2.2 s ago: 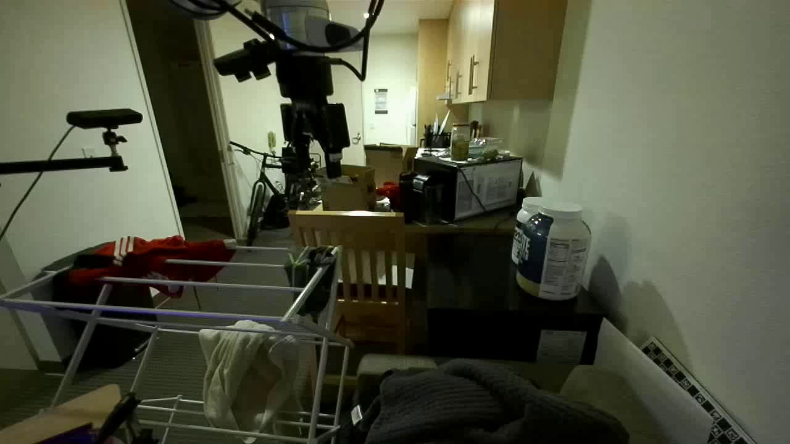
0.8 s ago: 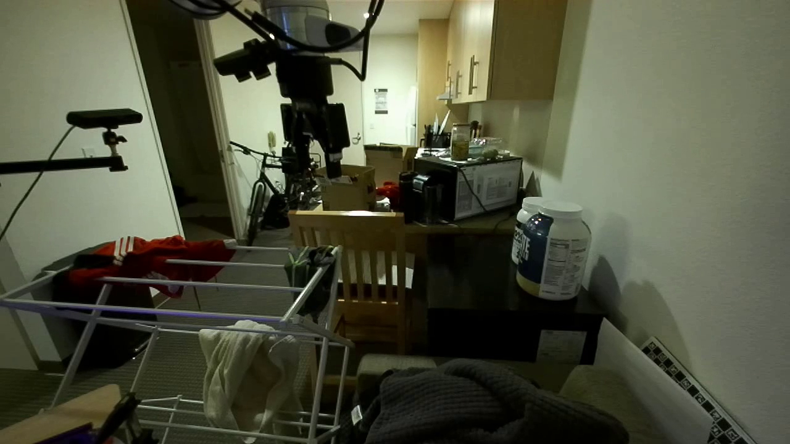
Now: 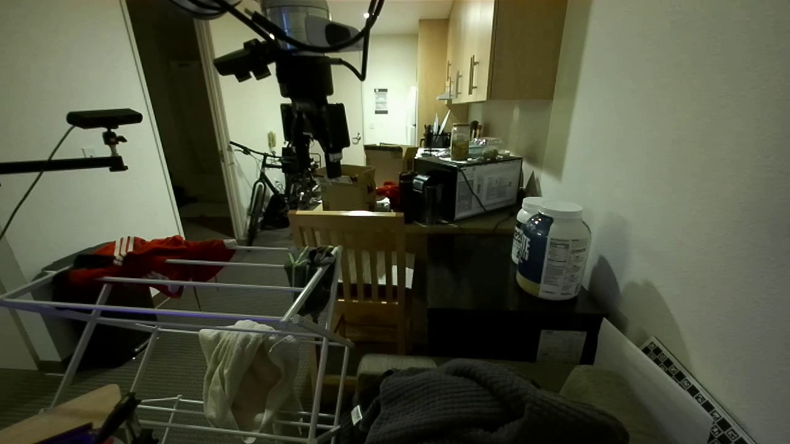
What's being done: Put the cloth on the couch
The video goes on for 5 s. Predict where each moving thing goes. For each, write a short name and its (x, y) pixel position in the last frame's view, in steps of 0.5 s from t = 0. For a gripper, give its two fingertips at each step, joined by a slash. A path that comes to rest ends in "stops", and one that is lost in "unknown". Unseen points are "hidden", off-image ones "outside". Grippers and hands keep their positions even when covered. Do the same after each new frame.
gripper: (334, 177)/(307, 170) (334, 177)/(307, 170) (332, 181)/(305, 174) (312, 196)/(284, 190) (305, 210)/(276, 204) (316, 229)/(289, 222) (317, 223)/(294, 217) (311, 239)/(290, 233) (318, 251)/(299, 245) (327, 254)/(311, 246) (324, 263)/(311, 255)

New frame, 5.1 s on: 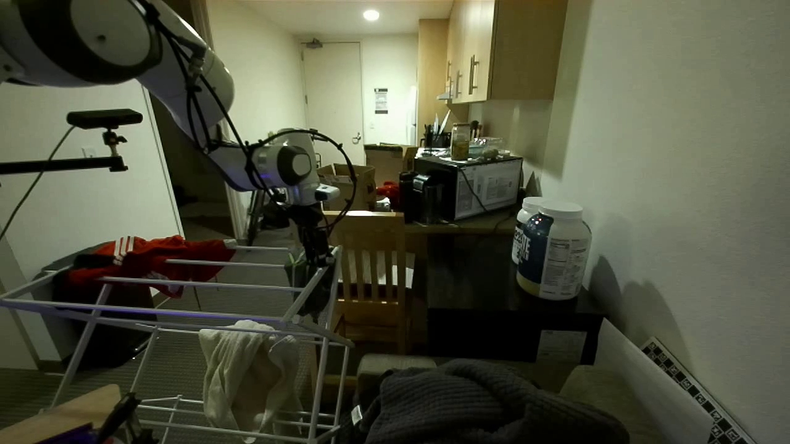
grey cloth with green seams: (310, 282) (311, 282) (311, 280) (313, 278) (322, 268) (338, 262) (371, 265) (417, 294) (451, 315) (462, 314) (473, 313)
gripper: (322, 266)/(311, 258) (323, 267)/(318, 263) (320, 263)/(319, 263) (332, 248)/(332, 248) (356, 225)/(355, 224) (377, 224)/(377, 223) (406, 225)/(406, 224) (447, 226)/(447, 225) (481, 226)/(480, 225) (485, 227)/(484, 227) (517, 221)/(515, 221)

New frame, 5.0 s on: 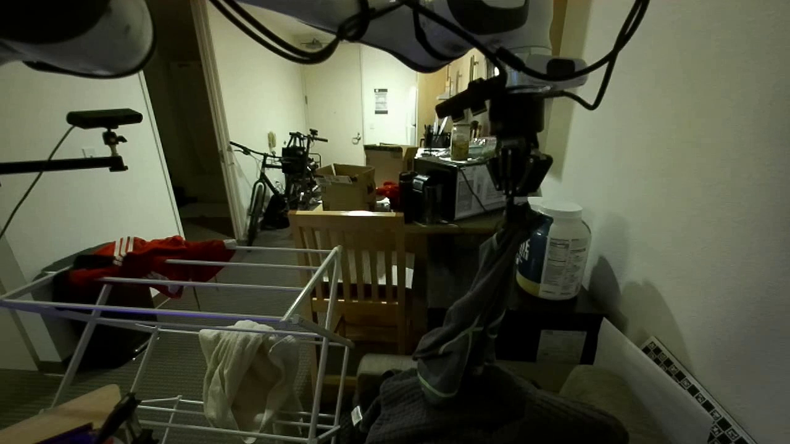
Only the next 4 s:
grey cloth with green seams: (473, 313) (499, 318) (501, 351) (499, 381) (497, 391) stops
gripper: (517, 221)/(515, 221) (549, 212)/(547, 212) (547, 214)/(543, 213) (492, 208)/(473, 205) (405, 197)/(377, 195) (333, 199)/(302, 198) (276, 206)/(240, 208) (224, 207)/(185, 210) (192, 207)/(151, 210)

